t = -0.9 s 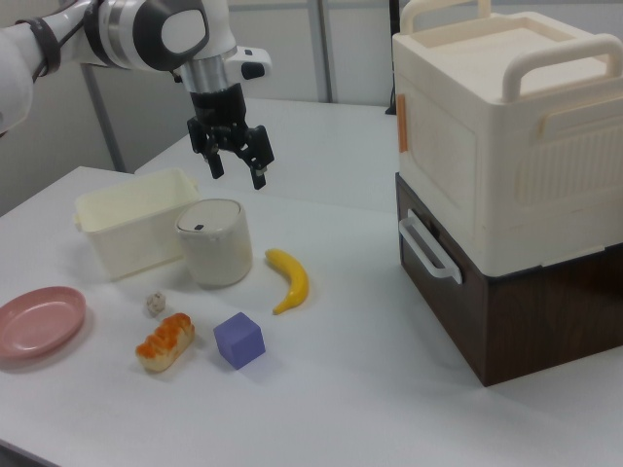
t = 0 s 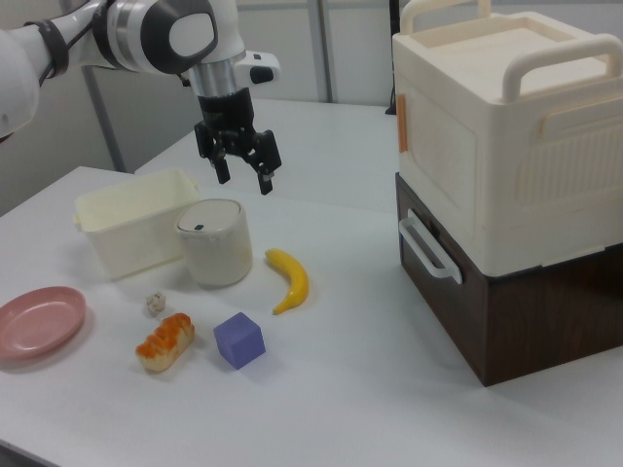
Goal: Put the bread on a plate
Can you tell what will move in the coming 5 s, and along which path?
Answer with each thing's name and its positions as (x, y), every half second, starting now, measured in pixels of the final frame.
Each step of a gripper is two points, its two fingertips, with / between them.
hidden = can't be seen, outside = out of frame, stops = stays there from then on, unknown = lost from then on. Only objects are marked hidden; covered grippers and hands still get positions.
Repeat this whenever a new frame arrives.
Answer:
bread roll: (165, 341) (165, 341) (165, 341) (165, 341) (167, 341) (170, 341) (173, 341) (151, 328) (91, 296) (67, 302) (51, 317)
gripper: (268, 193)/(230, 183) (268, 203)/(225, 196) (253, 216)/(209, 208) (240, 241)/(195, 231) (193, 278)/(152, 269) (176, 316)/(138, 307) (193, 346)/(157, 339) (188, 334)/(172, 331) (107, 291)/(91, 290) (37, 293)/(22, 290) (49, 301)/(20, 295)

